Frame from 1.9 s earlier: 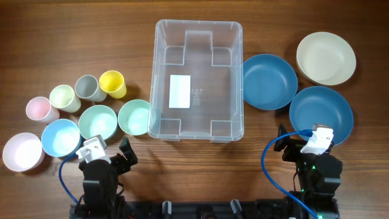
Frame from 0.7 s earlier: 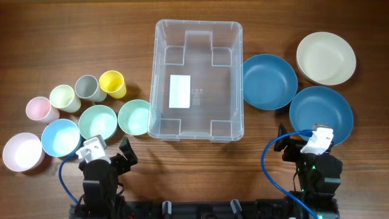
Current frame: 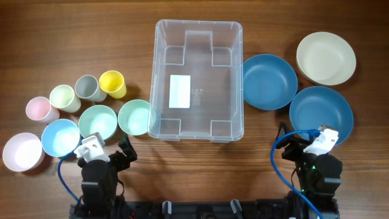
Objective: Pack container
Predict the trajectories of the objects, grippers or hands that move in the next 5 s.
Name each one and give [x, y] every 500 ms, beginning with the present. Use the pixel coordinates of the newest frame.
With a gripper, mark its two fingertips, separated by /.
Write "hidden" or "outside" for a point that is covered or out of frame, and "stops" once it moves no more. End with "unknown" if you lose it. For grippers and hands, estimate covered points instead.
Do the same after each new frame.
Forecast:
large dark blue bowl: [321, 116] [321, 116] [321, 116] [321, 116] [317, 106] [309, 81] [300, 56] [218, 47] [194, 57] [194, 73] [194, 73]
robot's left gripper: [97, 145]/[125, 134] [102, 139]/[130, 130] [101, 133]/[129, 125] [101, 133]/[129, 125] [103, 140]/[131, 132] [104, 145]/[132, 136] stops
robot's right gripper: [283, 122]/[310, 130] [275, 122]/[298, 129] [278, 102]/[304, 111] [330, 92]/[350, 117] [340, 127]/[348, 149] [333, 143]/[334, 144] [338, 87]/[339, 88] [233, 48]/[233, 48] [216, 46]/[221, 46] [246, 28]/[264, 30] [346, 72]/[361, 88]

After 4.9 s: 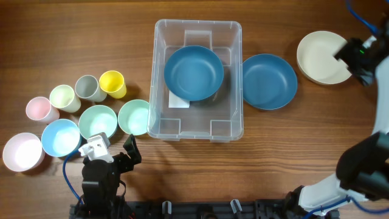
large cream bowl: [326, 58] [326, 58] [290, 60] [245, 62] [200, 65] [192, 68] [194, 71] stops
large dark blue bowl: [269, 82] [269, 82] [269, 82] [268, 83] [267, 83] [267, 83] [267, 83] [266, 83] [298, 41] [210, 49] [197, 67]
robot's right gripper: [340, 59]/[357, 74] [333, 78]/[343, 92] [345, 90]/[345, 90] [299, 32]/[299, 32] [221, 61]/[222, 61] [247, 52]/[264, 54] [292, 81]/[303, 89] [286, 98]/[288, 99] [325, 65]/[325, 65] [241, 58]/[241, 58] [221, 51]/[229, 52]

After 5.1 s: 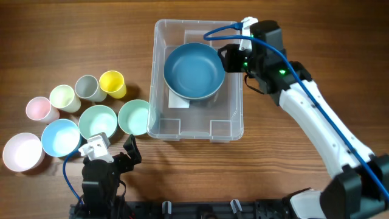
large cream bowl: [194, 72] [193, 72] [196, 60] stops
large dark blue bowl: [194, 71] [193, 71] [196, 59] stops
clear plastic container: [197, 80] [197, 80] [198, 74] stops
robot's left gripper: [105, 145]/[132, 136] [105, 145]/[132, 136] [104, 145]/[132, 136] [105, 145]/[132, 136] [104, 146]/[131, 137] [109, 135]/[134, 127] [99, 136]/[125, 122] [61, 112]/[87, 87] [13, 164]/[14, 130] [20, 170]/[20, 146] [28, 170]/[30, 154]
robot's right gripper: [219, 53]/[226, 53] [186, 101]/[190, 99] [185, 91]/[191, 89] [215, 66]/[233, 64] [322, 52]/[342, 77] [328, 54]/[344, 81] stops

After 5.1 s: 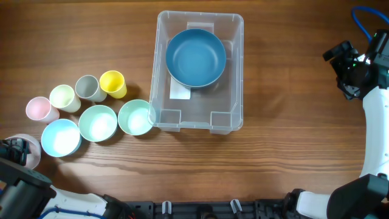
small pink bowl: [21, 153] [22, 150] [22, 149] [22, 150] [13, 136] [2, 116] [136, 57] [211, 94] [214, 103] [214, 108] [214, 108]
robot's left gripper: [28, 170]/[30, 154] [28, 165]/[29, 145] [18, 169]/[19, 145] [21, 173]/[22, 152] [27, 164]/[27, 163] outside [124, 61]/[124, 61] [199, 92]/[199, 92] [168, 84]/[197, 87] [30, 142]/[45, 109] [66, 172]/[68, 155]

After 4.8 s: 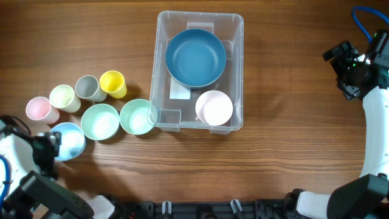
small light blue bowl: [66, 142] [67, 145] [110, 105] [167, 78] [208, 95] [214, 105] stops
robot's left gripper: [56, 174]/[60, 146] [69, 164]/[69, 163] [64, 136]/[64, 136] [165, 79]/[165, 79] [189, 98]/[199, 98] [126, 83]/[146, 76] [117, 81]/[133, 75] [188, 92]/[194, 93] [192, 96]/[197, 97] [197, 103]/[201, 104] [193, 97]/[198, 98]

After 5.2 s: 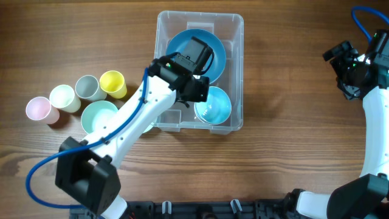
small mint green bowl: [100, 119] [100, 119] [100, 119] [100, 119] [100, 123] [112, 112] [184, 77] [198, 90] [211, 103] [216, 105] [218, 104]
robot's left gripper: [195, 92]/[199, 93] [190, 105]/[194, 105] [88, 103]/[112, 87] [74, 138]/[86, 115] [96, 143]/[96, 143] [84, 123]/[84, 123] [183, 91]/[183, 91] [182, 95]/[195, 94] [116, 117]/[132, 107] [131, 128]/[133, 127] [122, 132]/[122, 132]

